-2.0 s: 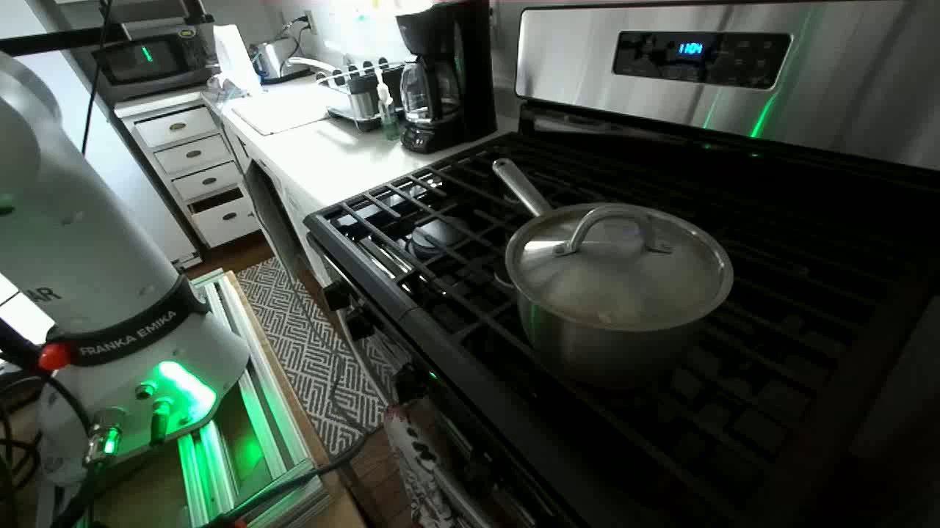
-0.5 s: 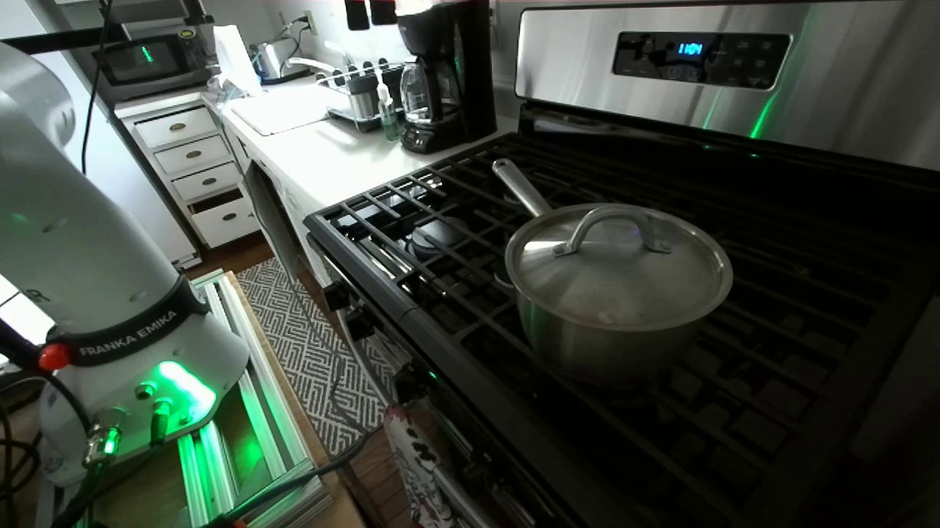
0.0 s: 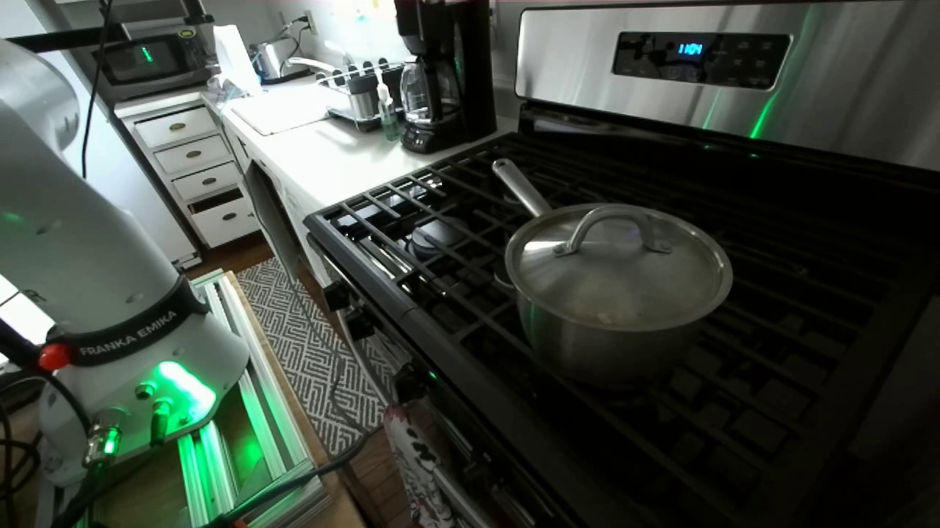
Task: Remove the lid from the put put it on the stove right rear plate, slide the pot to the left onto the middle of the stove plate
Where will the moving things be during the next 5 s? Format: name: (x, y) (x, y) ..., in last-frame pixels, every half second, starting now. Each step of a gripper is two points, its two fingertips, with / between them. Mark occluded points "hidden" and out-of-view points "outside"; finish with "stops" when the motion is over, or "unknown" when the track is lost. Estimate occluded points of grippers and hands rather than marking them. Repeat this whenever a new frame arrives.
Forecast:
steel pot lid: (618, 264) (618, 264) (618, 264) (618, 264) (618, 264) (619, 260) (622, 253) (624, 245) (631, 196) (640, 111) (655, 88)
gripper: (436, 39)/(414, 37) (448, 82)/(436, 71) (521, 137)/(509, 113) (575, 190)/(563, 155) (590, 226)/(580, 185) (601, 246)/(593, 215) (609, 242)/(607, 234) (610, 241)/(609, 236) (618, 184)/(616, 181) (626, 90)/(623, 88) (638, 61)/(635, 60)

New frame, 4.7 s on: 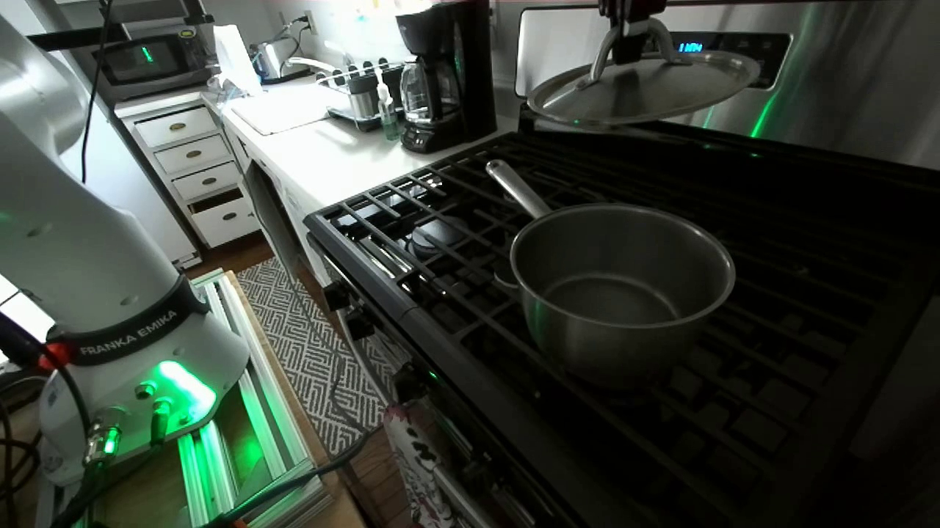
steel pot lid: (643, 82) (661, 91) (680, 100) (693, 117) (698, 152) (703, 187) (705, 211) (702, 220) (699, 229) stops
gripper: (631, 68)/(628, 67) (639, 61)/(636, 60) (653, 82)/(650, 80) (693, 101)/(690, 99) (712, 129)/(709, 127) (708, 181)/(705, 178) (701, 203)/(697, 200) (698, 210)/(695, 207) (701, 213)/(695, 207) (719, 199)/(702, 184) (734, 123)/(708, 97)

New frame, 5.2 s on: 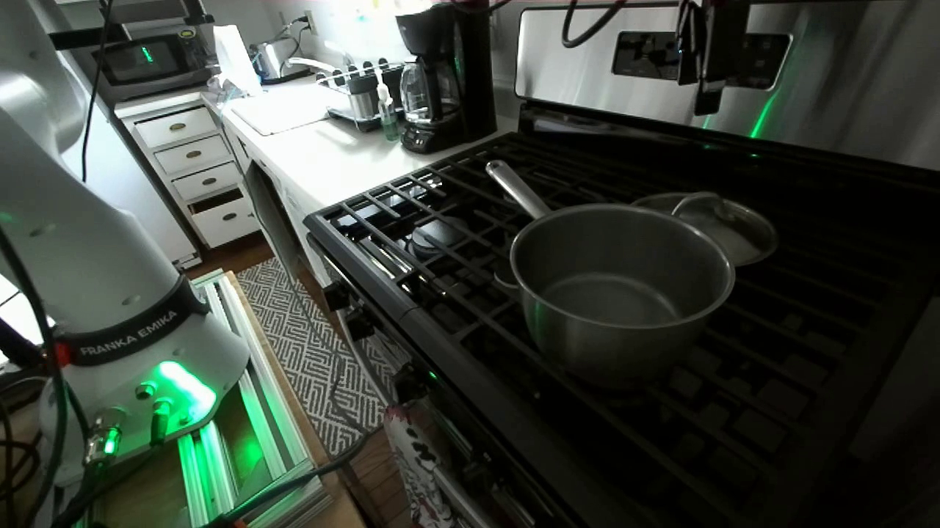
steel saucepan: (615, 285) (615, 285) (615, 285) (615, 285) (615, 285) (616, 285) (614, 281) (601, 268) (582, 251) (563, 234) (541, 221)
gripper: (708, 114)/(691, 87) (675, 116)/(664, 88) (668, 139)/(652, 111) (659, 172)/(635, 141) (617, 222)/(596, 187) (605, 242)/(590, 211) (592, 240)/(587, 229) (588, 234)/(587, 232) (573, 221)/(572, 219) (548, 203)/(547, 201) (525, 191)/(524, 190)

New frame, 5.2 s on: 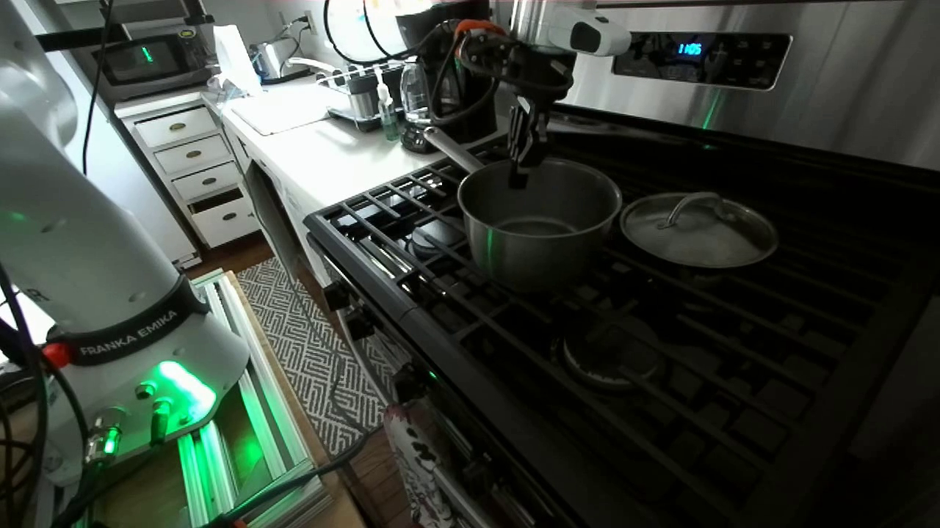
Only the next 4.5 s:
steel saucepan: (532, 217) (526, 216) (521, 216) (514, 215) stops
gripper: (518, 189)/(518, 188) (517, 190)/(516, 188) (509, 191)/(508, 190) (502, 187)/(501, 186) (493, 197)/(488, 189) (505, 186)/(493, 168) (534, 136)/(514, 121) (559, 64)/(530, 60) (545, 42)/(518, 40) (539, 44)/(513, 42)

